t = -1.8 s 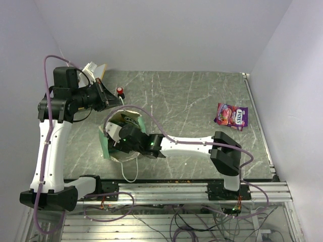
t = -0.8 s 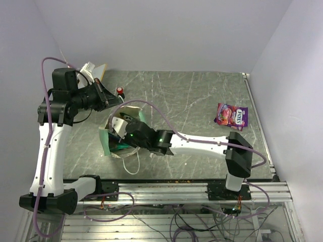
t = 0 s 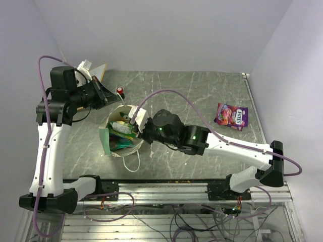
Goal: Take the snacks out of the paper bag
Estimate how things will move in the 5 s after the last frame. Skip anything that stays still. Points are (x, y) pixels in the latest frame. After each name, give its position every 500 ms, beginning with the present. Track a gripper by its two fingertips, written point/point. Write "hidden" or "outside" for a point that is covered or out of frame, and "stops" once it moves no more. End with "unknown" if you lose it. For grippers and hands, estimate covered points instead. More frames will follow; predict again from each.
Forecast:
green-yellow Fox's candy packet: (124, 130) (143, 103) (194, 98) (236, 108) (236, 109) (233, 112) stops
robot's left gripper: (120, 98)/(120, 98) (120, 101)/(120, 101) (121, 101)/(121, 101) (123, 102)/(123, 102) (126, 103)/(126, 103) stops
robot's right gripper: (133, 130)/(134, 129) (155, 106)/(156, 105) (205, 95)/(207, 95) (241, 104)/(242, 104) (240, 105)/(241, 105) (231, 114)/(232, 114) (220, 112)/(231, 112) (183, 128)/(194, 126) (143, 125)/(154, 116) (129, 139)/(135, 125) (127, 142)/(131, 130)

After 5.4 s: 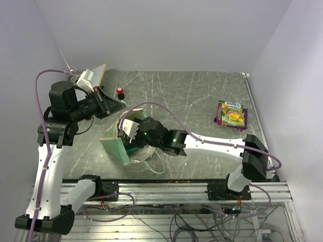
green-yellow Fox's candy packet: hidden hidden hidden hidden (126, 132) (130, 130) (142, 113) (183, 79) (237, 91) (243, 97) (239, 102)
robot's left gripper: (125, 106)/(125, 106) (124, 109)/(124, 109) (124, 110)/(124, 110) (122, 112)/(122, 112) (119, 111)/(119, 111) (118, 108)/(118, 108) (119, 108)/(119, 108) (120, 109)/(120, 109) (124, 112)/(124, 112) stops
robot's right gripper: (131, 138)/(135, 126) (130, 144)/(133, 132) (129, 144)/(132, 133) (129, 137)/(129, 136) (131, 134)/(131, 133) (139, 132)/(140, 131) (155, 115)/(155, 114) (192, 83)/(193, 83) (238, 94)/(238, 95) (243, 99)/(243, 100) (239, 110)/(239, 111)

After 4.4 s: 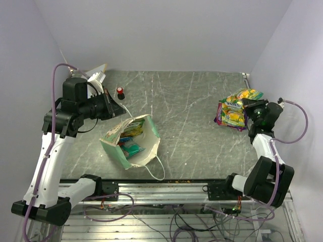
green paper bag: (131, 142) (131, 142) (131, 142) (131, 142) (131, 142) (131, 142) (130, 141) (130, 142) (133, 149) (135, 152) (135, 150)
green-yellow Fox's candy packet: (244, 97) (240, 101) (235, 106) (233, 109) stops
green-yellow Fox's candy packet: (132, 129) (132, 129) (132, 129) (132, 129) (132, 129) (132, 129) (131, 128) (131, 131) (131, 134) hidden (141, 145)
teal snack packet: (131, 149) (131, 149) (131, 149) (131, 149) (131, 149) (131, 149) (131, 149) (131, 150) (133, 153) (134, 156) (134, 156)
robot's left gripper: (126, 111)/(126, 111) (126, 110)/(126, 110) (126, 110)/(126, 110) (126, 110)/(126, 110) (126, 111)/(126, 111) (126, 111)/(126, 111) (127, 108)/(127, 108) (134, 110)/(134, 110) (150, 131)/(150, 131) (149, 127)/(149, 127) (145, 129)/(145, 129)
robot's right gripper: (244, 99)/(244, 99) (239, 109)/(239, 110) (237, 115)/(237, 115) (235, 115)/(237, 119) (236, 113)/(243, 126) (205, 100)/(219, 106) (143, 134)/(145, 115) (141, 146)/(137, 131) (148, 157)/(144, 144) (149, 155)/(147, 142) (149, 153)/(149, 146)

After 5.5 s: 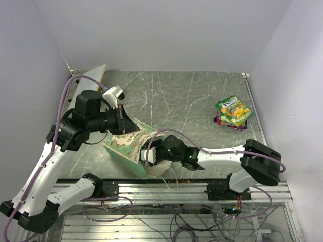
green paper bag: (136, 149) (136, 149) (134, 146) (133, 141) (133, 141) (133, 141) (133, 140) stops
green-yellow Fox's candy packet: hidden hidden hidden hidden hidden hidden hidden hidden (134, 140) (144, 125) (166, 99)
robot's left gripper: (139, 128)/(139, 128) (138, 128)/(138, 128) (137, 127)/(137, 127) (129, 124)/(129, 124) (123, 123)/(123, 123) (123, 123)/(123, 123) (122, 125)/(122, 125) (121, 122)/(121, 122) (120, 120)/(120, 120) (116, 116)/(116, 116) (115, 117)/(115, 117)
robot's right gripper: (146, 153)/(146, 144) (140, 154)/(140, 143) (136, 148)/(136, 142) (139, 135)/(140, 134) (143, 144)/(142, 138) (148, 143)/(146, 137) (145, 141)/(143, 134) (137, 133)/(137, 132) (146, 135)/(147, 134) (159, 121)/(160, 120) (186, 96)/(187, 95)

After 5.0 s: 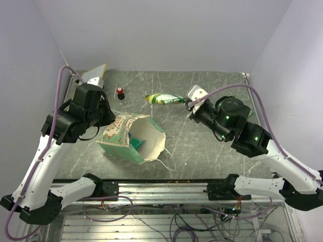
green paper bag: (132, 139) (132, 139) (132, 139) (132, 139) (131, 138) (132, 139) (135, 141) (134, 144) (133, 145) (132, 145) (131, 143)
green-yellow Fox's candy packet: (166, 99) hidden hidden (234, 105) (233, 106) stops
robot's left gripper: (115, 117)/(115, 117) (114, 116)/(114, 116) (114, 115)/(114, 115) (114, 115)/(114, 115) (113, 114)/(113, 114) (117, 113)/(117, 113) (124, 130)/(124, 130) (121, 131)/(121, 131) (123, 127)/(123, 127) (122, 126)/(122, 126) (120, 125)/(120, 125)
robot's right gripper: (183, 99)/(183, 98) (217, 84)/(218, 84) (251, 95)/(252, 94) (239, 107)/(240, 107) (227, 113)/(230, 112) (205, 105)/(219, 101) (158, 134)/(164, 122) (157, 155)/(155, 144) (149, 167)/(145, 156) (140, 161)/(137, 151) (136, 150)/(136, 148)

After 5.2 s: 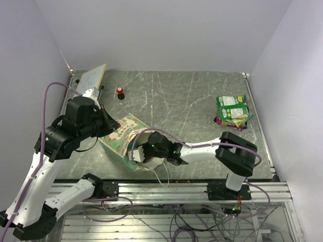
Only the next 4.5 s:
teal snack packet: (130, 147) (134, 148) (145, 142) (157, 118) (158, 109) (162, 98) (177, 103) (192, 108) (196, 114) (196, 114)
red snack packet: hidden hidden (135, 147) (142, 143) (135, 141) (131, 139) (131, 139) (131, 139) hidden hidden
robot's left gripper: (120, 125)/(120, 125) (121, 125)/(121, 125) (120, 125)/(120, 125) (122, 122)/(122, 122) (120, 119)/(120, 119) (121, 118)/(121, 118) (123, 117)/(123, 117) (124, 115)/(124, 115) (129, 125)/(129, 125) (115, 140)/(115, 140)
robot's right gripper: (137, 147)/(137, 147) (144, 140)/(144, 139) (154, 140)/(154, 139) (171, 108)/(171, 107) (167, 110)/(168, 109) (179, 88)/(180, 88) (192, 100)/(193, 100) (203, 114)/(204, 114) (199, 124)/(200, 124) (188, 120)/(200, 117)

